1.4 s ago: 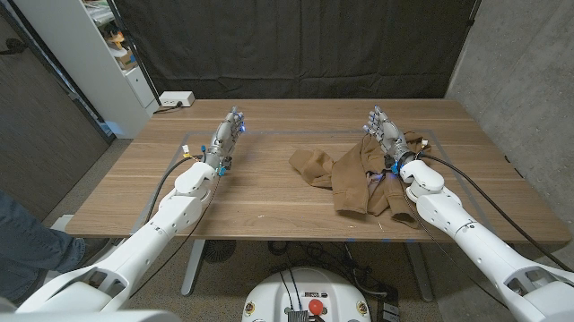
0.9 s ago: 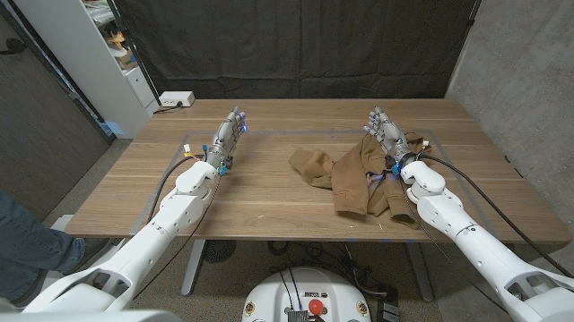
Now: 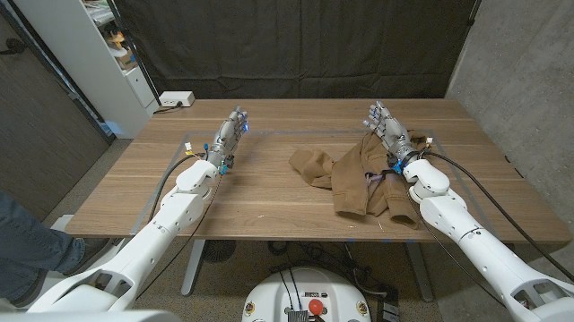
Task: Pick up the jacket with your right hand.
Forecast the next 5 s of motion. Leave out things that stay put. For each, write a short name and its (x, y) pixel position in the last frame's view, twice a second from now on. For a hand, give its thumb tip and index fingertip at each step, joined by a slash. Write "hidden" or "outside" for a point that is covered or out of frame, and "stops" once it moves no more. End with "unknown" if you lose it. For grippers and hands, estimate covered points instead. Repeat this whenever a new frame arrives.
right robot hand: (378, 101)/(371, 106) (380, 98)/(373, 102) (381, 94)/(374, 97) (384, 92)/(377, 94) (386, 91)/(379, 93) (388, 91)/(382, 92) (389, 91)/(383, 90) (388, 92)/(384, 89) (387, 95)/(383, 89) stops

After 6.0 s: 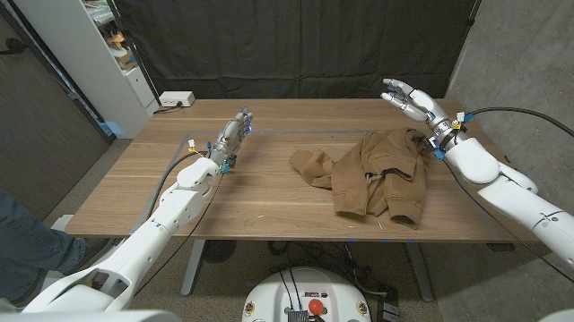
right robot hand: (381, 95)/(384, 80) (381, 98)/(382, 82) (380, 102)/(381, 84) (378, 106)/(378, 87) (376, 111)/(376, 91) (376, 115)/(376, 93) (376, 120)/(375, 96) (376, 124)/(375, 98) (375, 129)/(374, 99) (373, 134)/(373, 101) (374, 139)/(374, 106)

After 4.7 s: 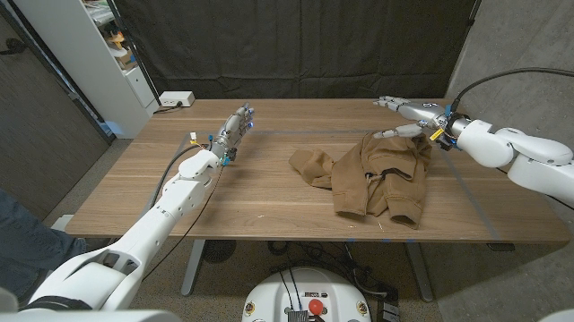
right robot hand: (373, 136)/(373, 103) (375, 140)/(374, 108) (376, 146)/(375, 115) (378, 153)/(376, 123) (380, 157)/(377, 129) (381, 160)/(378, 134) (382, 164)/(379, 139) (383, 166)/(380, 140) (384, 167)/(381, 142) stops

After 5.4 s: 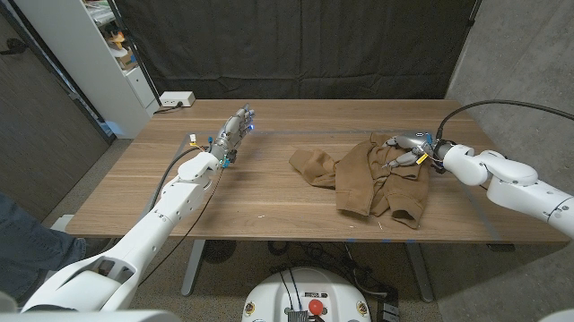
brown jacket: (374, 177) (374, 176) (374, 176) (375, 174) (377, 172) (379, 170) (382, 166) (384, 162) (387, 157) (390, 151) (394, 143)
right robot hand: (387, 165)/(385, 145) (388, 160)/(385, 141) (390, 154)/(386, 138) (394, 148)/(389, 133) (399, 140)/(393, 126) (404, 131)/(396, 118) (409, 120)/(401, 107) (414, 109)/(406, 97) (421, 95)/(411, 82) (428, 80)/(417, 66) (438, 63)/(426, 46)

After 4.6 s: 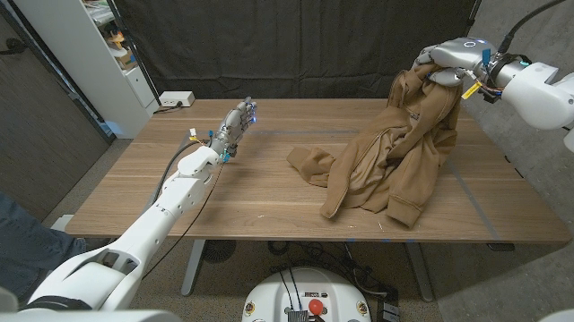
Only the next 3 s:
brown jacket: (391, 149) (395, 141) (400, 132) (409, 122) (417, 115) stops
right robot hand: (430, 77)/(418, 63) (439, 58)/(428, 42) (449, 38)/(436, 21) (461, 16)/(447, 2) (472, 0)/(457, 0) outside outside

